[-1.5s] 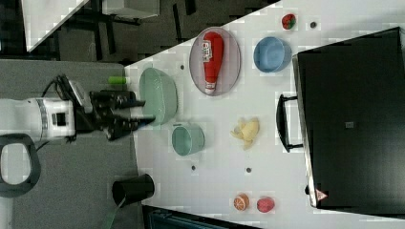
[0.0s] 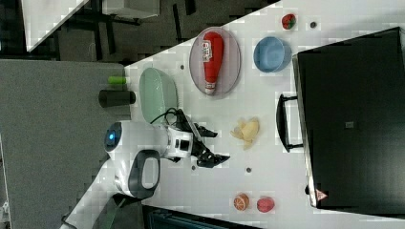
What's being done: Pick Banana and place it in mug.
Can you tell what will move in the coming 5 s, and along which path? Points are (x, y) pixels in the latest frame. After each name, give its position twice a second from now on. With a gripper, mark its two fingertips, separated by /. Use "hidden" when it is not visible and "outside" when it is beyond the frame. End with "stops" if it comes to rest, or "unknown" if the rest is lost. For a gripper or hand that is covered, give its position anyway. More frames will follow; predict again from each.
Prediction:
peeled yellow toy banana: (247, 132) (247, 131) (247, 131) (232, 128) (207, 124) (181, 121) (161, 130) (155, 135) (153, 139) (178, 137) (185, 140)
black robot gripper: (218, 134)/(230, 157) (229, 133)/(239, 151) (239, 131)/(248, 145) (228, 129)/(237, 141) (202, 127)/(211, 137) (175, 125)/(185, 134) (156, 133)/(167, 143) (150, 138)/(159, 146) (150, 141)/(157, 149) (174, 138)/(181, 147) (176, 135)/(182, 153)

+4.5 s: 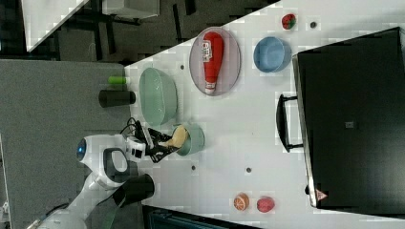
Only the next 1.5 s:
black robot gripper: (174, 138)/(180, 147) (176, 135)/(183, 153) (160, 130)/(168, 152) (148, 127)/(158, 151)

